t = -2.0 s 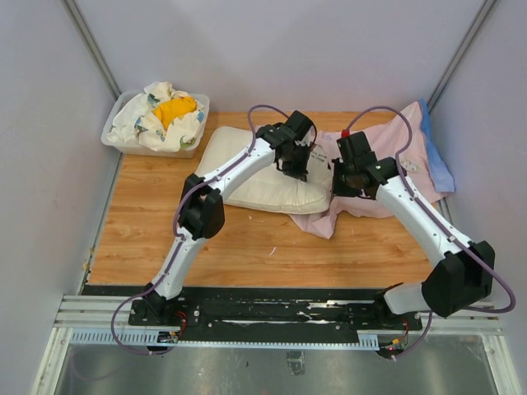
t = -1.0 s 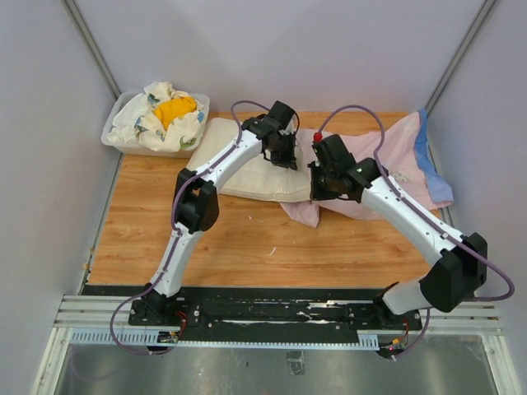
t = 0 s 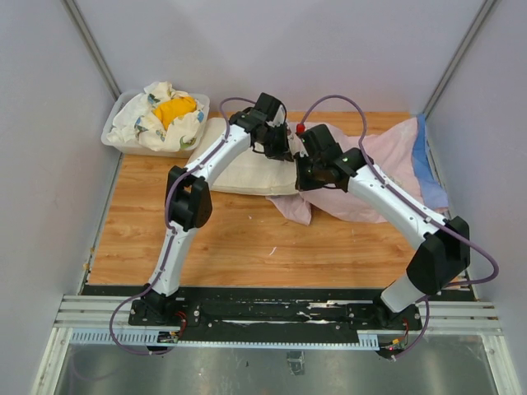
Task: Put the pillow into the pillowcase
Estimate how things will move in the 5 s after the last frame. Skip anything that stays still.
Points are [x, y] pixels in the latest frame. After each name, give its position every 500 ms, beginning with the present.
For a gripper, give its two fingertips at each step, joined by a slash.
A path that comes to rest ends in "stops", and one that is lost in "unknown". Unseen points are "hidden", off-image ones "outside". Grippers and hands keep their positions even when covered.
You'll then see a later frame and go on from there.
cream pillow: [246, 157] [244, 156] [243, 157] [243, 157] [243, 158] [243, 159] [243, 159] [244, 159] [245, 159] [253, 160] [257, 161]
pink and blue pillowcase: [365, 173] [357, 174] [352, 176] [348, 178] stops
robot's left gripper: [291, 160]/[292, 160] [293, 158]/[293, 158] [292, 160]/[292, 160] [292, 160]/[292, 160] [289, 168]/[295, 166] [251, 166]/[267, 161] [223, 177]/[244, 174] [230, 181]/[245, 179] [240, 179]/[240, 179] [245, 167]/[245, 167] [248, 166]/[248, 166]
robot's right gripper: [296, 187]/[296, 187] [285, 186]/[285, 186] [279, 185]/[279, 185] [273, 184]/[274, 184] [275, 194]/[275, 194] [280, 194]/[280, 194] [280, 191]/[280, 191] [279, 191]/[280, 191] [280, 191]/[280, 191] [288, 187]/[289, 186] [276, 174]/[276, 174]

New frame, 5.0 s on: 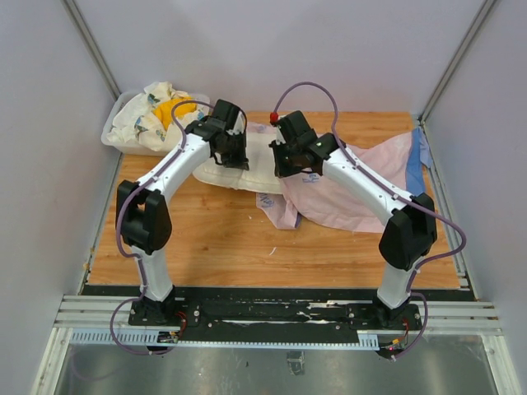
cream pillow: [257, 161] [264, 166] [269, 160] [273, 158] [278, 170] [281, 173] stops
pink and blue pillowcase: [347, 180] [347, 179] [346, 179] [347, 185] [352, 190] [356, 192] stops
robot's left gripper: [248, 168]/[249, 168] [257, 182]/[257, 182] [264, 182]/[264, 182] [270, 164]/[270, 164] [273, 181]/[274, 181] [273, 193]/[275, 192] [267, 176]/[277, 174] [257, 139]/[269, 137] [256, 151]/[270, 148] [263, 154]/[263, 154] [263, 154]/[263, 154]
robot's right gripper: [275, 174]/[276, 174] [271, 170]/[271, 170] [270, 183]/[270, 183] [269, 182]/[269, 182] [270, 180]/[271, 180] [280, 203]/[281, 203] [281, 202]/[291, 200] [301, 156]/[315, 155] [300, 156]/[315, 154] [303, 159]/[317, 158] [314, 150]/[328, 150]

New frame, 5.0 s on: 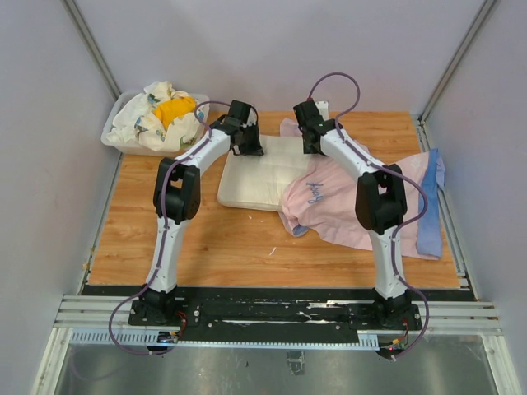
cream pillow: [282, 174] [282, 174] [270, 185] [259, 194] [253, 197] [253, 197] [253, 197] [252, 196] [257, 199] [257, 196] [266, 204]
pink and blue pillowcase: [357, 194] [357, 194] [351, 197] [344, 202] [339, 204] [339, 204] [339, 204] [338, 205] [338, 209] [334, 208] [340, 213]
robot's left gripper: [263, 154]/[263, 154] [263, 154]/[263, 154] [256, 164]/[256, 164] [244, 168]/[254, 167] [222, 164]/[242, 162] [200, 168]/[225, 162] [205, 177]/[226, 172] [222, 172]/[222, 171] [233, 166]/[233, 166] [238, 156]/[238, 156] [245, 168]/[245, 168]
robot's right gripper: [315, 150]/[327, 150] [309, 152]/[310, 152] [272, 159]/[273, 159] [261, 163]/[262, 163] [261, 167]/[261, 167] [261, 170]/[262, 170] [261, 169]/[261, 169] [262, 170]/[262, 170] [259, 161]/[259, 161] [252, 150]/[252, 150] [251, 150]/[251, 150]

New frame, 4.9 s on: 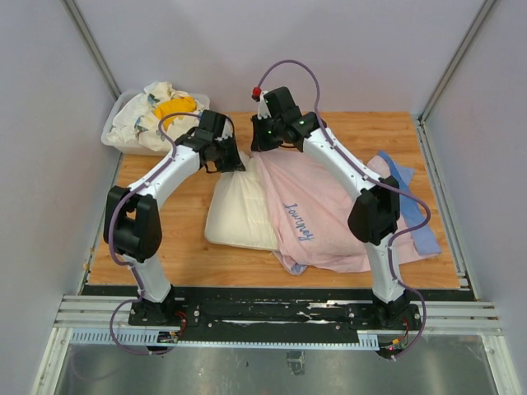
cream pillow: [265, 203] [269, 207] [275, 211] [282, 216] [282, 216] [282, 216] [282, 216] [282, 216] [282, 216] [282, 212] [283, 209]
pink and blue pillowcase: [339, 212] [342, 217] [348, 221] [359, 225] stops
robot's left gripper: [245, 169]/[245, 169] [247, 158]/[248, 158] [249, 179]/[250, 179] [239, 180]/[249, 177] [213, 197]/[227, 190] [198, 216]/[213, 206] [173, 212]/[188, 198] [167, 216]/[183, 201] [167, 219]/[183, 204] [177, 222]/[190, 209] [198, 230]/[210, 217]
robot's right gripper: [251, 149]/[251, 149] [253, 155]/[253, 155] [255, 175]/[263, 173] [264, 180]/[274, 176] [251, 200]/[264, 193] [228, 217]/[251, 204] [221, 217]/[247, 205] [223, 218]/[249, 207] [239, 216]/[243, 215] [243, 206]/[244, 206] [247, 193]/[248, 193]

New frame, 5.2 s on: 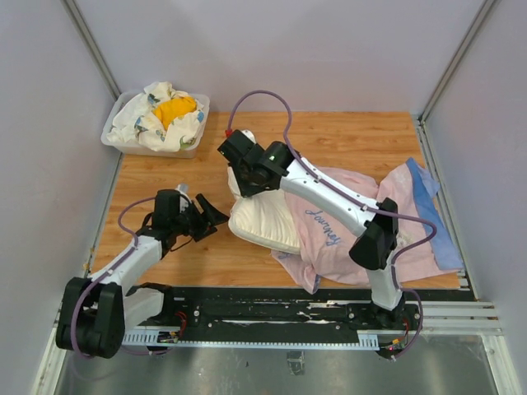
cream pillow: [283, 207] [288, 201] [289, 199] [290, 197] [292, 192] [296, 185] [296, 171] [291, 165] [288, 165] [285, 157] [273, 154]
pink and blue pillowcase: [363, 225] [359, 227] [357, 228] [357, 228] [352, 225] [345, 219] [337, 211] [332, 206] [332, 205] [321, 202] [302, 200]
robot's left gripper: [217, 229]/[229, 218] [243, 232]/[256, 222] [263, 227]/[276, 218] [276, 224]/[283, 218] [274, 216]/[274, 216] [270, 172]/[270, 172] [269, 144]/[269, 144] [264, 140]/[264, 140] [264, 133]/[264, 133] [264, 134]/[264, 134] [259, 116]/[259, 116]
robot's right gripper: [248, 191]/[249, 191] [257, 180]/[258, 180] [260, 180]/[261, 179] [261, 178]/[262, 178] [264, 176]/[265, 176] [274, 168]/[275, 167] [286, 150]/[287, 149] [285, 152]/[286, 152] [289, 151]/[290, 150] [283, 148]/[284, 147] [271, 143]/[272, 143]

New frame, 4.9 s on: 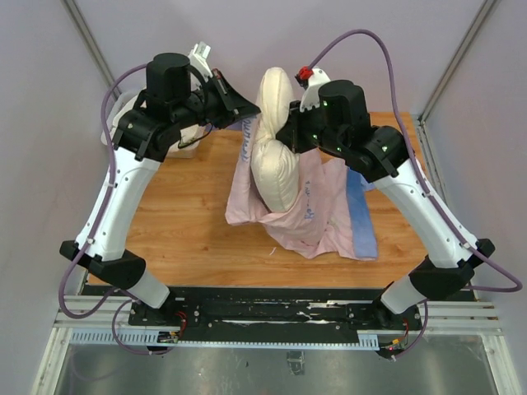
cream pillow: [280, 148] [268, 166] [290, 170] [303, 171] [290, 165] [290, 165] [289, 166] [290, 165] [291, 147] [290, 123] [291, 107]
pink and blue pillowcase: [306, 197] [301, 204] [320, 200] [329, 198] [330, 194] [333, 193] [332, 192] [332, 191] [319, 187] [296, 176] [282, 160]
robot's left gripper: [259, 108]/[259, 108] [254, 138]/[254, 138] [252, 136]/[252, 136] [257, 135]/[257, 135] [257, 138]/[257, 138] [258, 138]/[258, 138] [257, 138]/[257, 138] [257, 137]/[257, 137] [260, 100]/[260, 100] [263, 70]/[263, 70] [260, 64]/[260, 64]
robot's right gripper: [278, 137]/[279, 137] [257, 164]/[268, 159] [289, 166]/[306, 162] [305, 162]/[324, 159] [280, 139]/[302, 133] [308, 152]/[329, 149] [308, 174]/[322, 172] [316, 178]/[317, 178] [320, 129]/[320, 129] [322, 120]/[322, 119] [324, 70]/[325, 70]

